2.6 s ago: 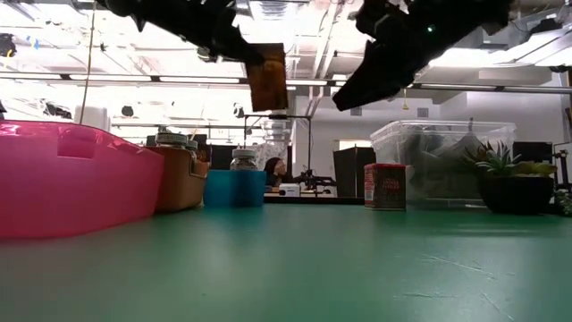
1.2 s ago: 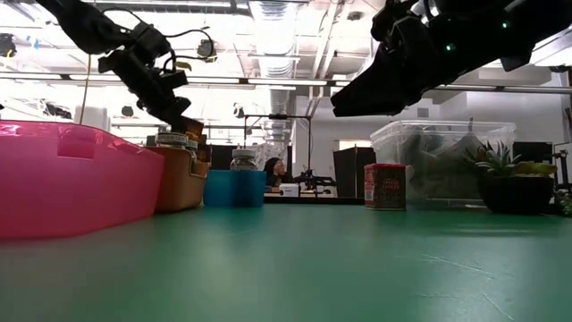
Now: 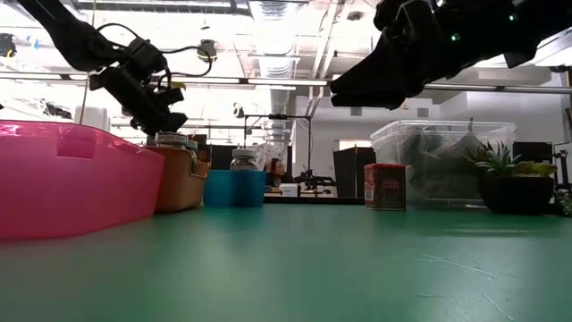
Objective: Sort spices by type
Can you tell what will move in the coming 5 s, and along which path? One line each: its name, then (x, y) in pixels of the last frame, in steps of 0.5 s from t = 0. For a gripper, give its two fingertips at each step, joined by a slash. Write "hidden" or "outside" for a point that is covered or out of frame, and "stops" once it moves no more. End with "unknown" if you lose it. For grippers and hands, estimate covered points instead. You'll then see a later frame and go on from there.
robot's left gripper: (181, 148)/(181, 148) (185, 158)/(185, 158) (186, 160)/(187, 161) (182, 160)/(188, 162) (188, 157)/(189, 157) (180, 156)/(180, 156) (177, 160)/(178, 160) (176, 158)/(180, 161) (184, 143)/(189, 145) (215, 112)/(218, 113) (231, 102)/(235, 102)
robot's right gripper: (330, 90)/(331, 103) (330, 90)/(331, 103) (331, 89)/(332, 103) (331, 89)/(332, 103) (331, 89)/(332, 103) (331, 89)/(332, 103) (331, 89)/(332, 103) (331, 89)/(332, 103) (331, 89)/(332, 103) (353, 74)/(353, 87) (386, 121)/(384, 123)

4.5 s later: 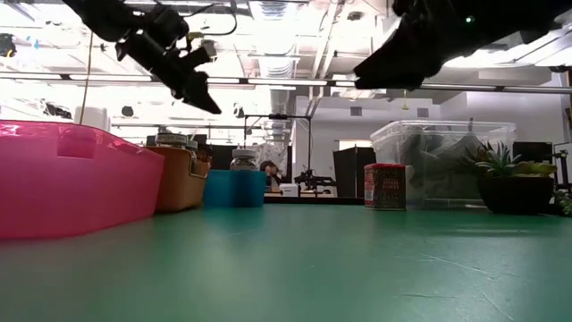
red-lidded paprika tin: (385, 187) (385, 187) (385, 187) (385, 187) (385, 186) (385, 184) (359, 157) (323, 117) (298, 103) (280, 92) (269, 86)
robot's left gripper: (215, 112)/(218, 113) (231, 102)/(235, 102) (237, 83)/(240, 83) (215, 59)/(216, 54) (206, 57)/(207, 52) (203, 55)/(204, 50) (196, 43)/(196, 34) (227, 56)/(225, 49) (255, 71)/(256, 65) (259, 81)/(262, 76) (258, 85)/(259, 80)
robot's right gripper: (353, 74)/(353, 87) (386, 121)/(384, 123) (383, 120)/(376, 120) (380, 146)/(368, 141) (394, 171)/(378, 170) (391, 182)/(378, 180) (362, 153)/(349, 151) (326, 113)/(316, 115) (296, 98)/(292, 101) (278, 85)/(277, 91) (269, 78)/(269, 83)

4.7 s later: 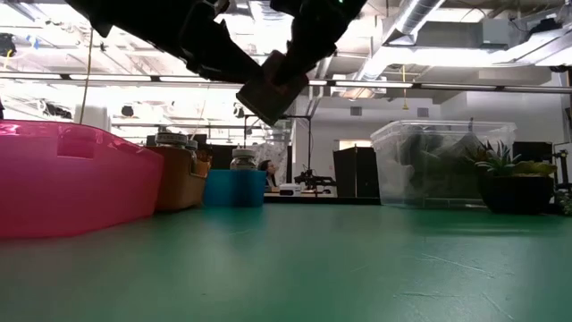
red-lidded paprika tin: (273, 88) (267, 85) (254, 76) (211, 46) (189, 28) (184, 18) (181, 13) (183, 20) (190, 35) (191, 38) (187, 35)
robot's left gripper: (259, 81)/(262, 75) (257, 86)/(257, 83) (255, 88)/(255, 85) (205, 46)/(196, 30) (192, 45)/(183, 29) (187, 28)/(175, 10) (187, 24)/(174, 5) (189, 22)/outside (193, 15)/outside (206, 36)/(194, 14) (208, 23)/(198, 5)
robot's right gripper: (273, 82)/(273, 87) (266, 76)/(266, 81) (274, 62)/(272, 69) (320, 33)/(320, 48) outside/(259, 28) (208, 8)/(219, 41) outside/(213, 10) outside/(214, 16) (210, 13)/(217, 34) stops

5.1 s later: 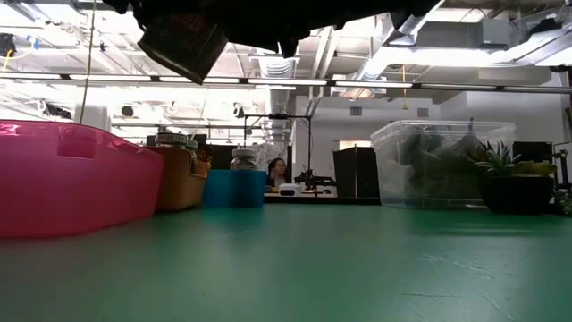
red-lidded paprika tin: (186, 34) (166, 42) (121, 73) (80, 96) (78, 130) (68, 120) (42, 89) (63, 54) (48, 56) (47, 67) (53, 113)
robot's left gripper: (208, 25)/(199, 8) (199, 26)/(188, 9) (151, 63)/(129, 46) (108, 75)/(91, 67) (104, 114)/(89, 109) (102, 102)/(81, 96) (66, 45)/outside (105, 23)/(40, 1) (92, 36)/(27, 14) (84, 45)/(22, 22) (94, 90)/(38, 77)
robot's right gripper: (210, 15)/(218, 35) (214, 18)/(224, 46) (254, 26)/(265, 51) (263, 22)/(279, 50) outside/(289, 30) outside/(293, 18) outside/(293, 18) outside/(292, 14) stops

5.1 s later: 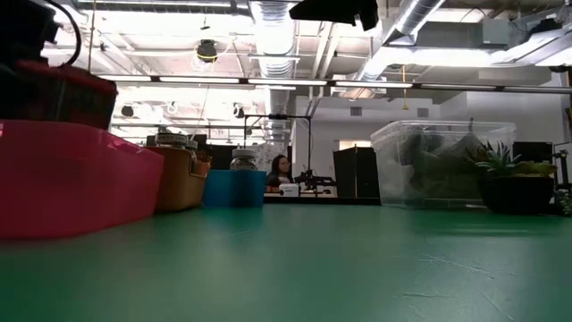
red-lidded paprika tin: (55, 127) (54, 159) (55, 164) (46, 156) (37, 165) (32, 169) (29, 168) (25, 167) (17, 166) (11, 166) (7, 166)
robot's left gripper: (95, 106)/(41, 97) (90, 139)/(35, 135) (100, 137)/(34, 130) (87, 123)/(11, 109) (84, 140)/outside (88, 122)/outside (89, 96)/outside (60, 124)/outside (23, 127)/outside outside (6, 92)/outside

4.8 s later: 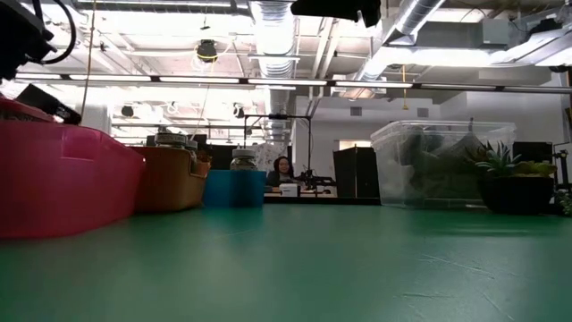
robot's left gripper: (2, 116)/outside (70, 115)/outside (124, 73)/(68, 65) (155, 116)/(107, 134) (168, 120)/(124, 152) (177, 123)/(138, 158) (187, 113)/(150, 150) (196, 91)/(170, 126) (169, 58)/(140, 50) (148, 44)/(102, 20) (149, 34)/(104, 1)
robot's right gripper: outside/(292, 10) outside/(293, 10) outside/(293, 10) outside/(304, 15) outside/(307, 17) outside/(308, 13) outside/(308, 12) outside outside/(411, 31) outside outside

